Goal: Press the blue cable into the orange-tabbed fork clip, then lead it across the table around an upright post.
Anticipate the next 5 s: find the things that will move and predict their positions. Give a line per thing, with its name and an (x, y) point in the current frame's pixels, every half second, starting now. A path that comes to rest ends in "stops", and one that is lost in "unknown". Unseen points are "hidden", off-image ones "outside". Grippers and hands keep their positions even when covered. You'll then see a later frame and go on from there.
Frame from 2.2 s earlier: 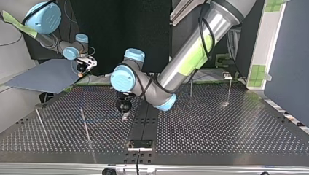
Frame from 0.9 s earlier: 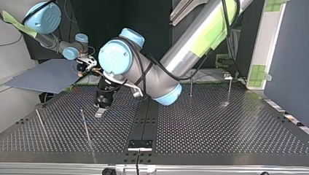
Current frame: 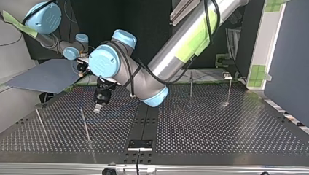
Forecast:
robot's left gripper: (98, 107) (100, 109) (100, 110) (99, 110) (98, 103) (101, 107) (104, 105) (111, 99) (122, 90) (132, 82) (139, 74)

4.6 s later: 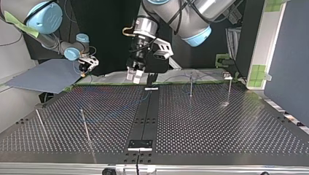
robot's left gripper: (133, 81) (141, 72) (149, 63) (159, 52) (167, 44) (175, 34) (174, 36) stops

